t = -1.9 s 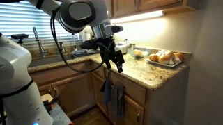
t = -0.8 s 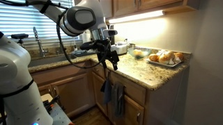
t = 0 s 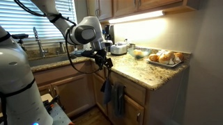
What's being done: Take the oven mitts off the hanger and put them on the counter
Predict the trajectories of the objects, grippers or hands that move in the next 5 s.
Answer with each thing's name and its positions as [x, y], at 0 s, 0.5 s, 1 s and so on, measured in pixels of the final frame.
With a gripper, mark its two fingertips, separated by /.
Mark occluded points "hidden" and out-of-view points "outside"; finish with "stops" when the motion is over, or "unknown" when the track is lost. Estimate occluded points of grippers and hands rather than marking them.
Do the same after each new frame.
gripper: [110, 72]/[102, 69] [109, 73]/[101, 71] [104, 79]/[97, 76] [102, 82]/[95, 79] [103, 83]/[96, 80] [104, 87]/[97, 84] [107, 87]/[100, 83] [109, 88]/[103, 84] [109, 88]/[103, 85] [109, 87]/[106, 86] [107, 86]/[107, 86]

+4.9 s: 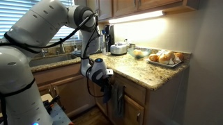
blue oven mitt: [107, 91] [105, 91] [104, 90] [103, 87] [106, 80] [110, 71] [114, 62] [118, 60] [120, 61] [125, 65] [126, 66]
gripper: [108, 87]/[107, 86] [106, 86]/[105, 85] [104, 84]/[103, 84] [102, 79]/[101, 79] [104, 71]/[103, 71] [110, 62]/[109, 61] [118, 53]/[117, 53] [121, 53]/[120, 53] [123, 55]/[122, 55] [125, 56]/[120, 56] [122, 57]/[116, 56]

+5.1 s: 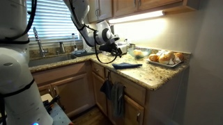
gripper: [121, 57]/[114, 56] [116, 56]/[109, 55] [107, 65]/[101, 63] [101, 73]/[94, 71] [100, 79]/[94, 75] [102, 82]/[96, 78] [101, 85]/[96, 80] [103, 81]/[98, 76] [103, 81]/[98, 76] [104, 81]/[100, 77] [106, 83]/[102, 79]

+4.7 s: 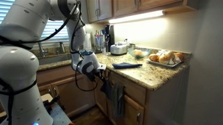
dark blue oven mitt: [107, 89] [107, 89] [107, 89] [107, 89] [108, 89] [108, 89] [107, 88] [104, 87] [102, 84] [102, 79] [105, 72]
gripper: [105, 83]/[101, 79] [107, 83]/[102, 79] [109, 84]/[104, 80] [109, 85]/[105, 81] [109, 85]/[107, 83] [108, 85]/[107, 85] [106, 84]/[106, 84] [103, 82]/[103, 82] [101, 79]/[100, 78] [101, 73]/[100, 73] [105, 67]/[104, 66]

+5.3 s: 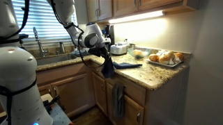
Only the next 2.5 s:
dark blue oven mitt: [108, 68] [111, 63] [113, 60] [114, 62] stops
gripper: [108, 61]/[108, 61] [112, 53]/[111, 53] [115, 53]/[115, 53] [117, 58]/[116, 58] [119, 56]/[116, 55] [119, 52]/[113, 50]

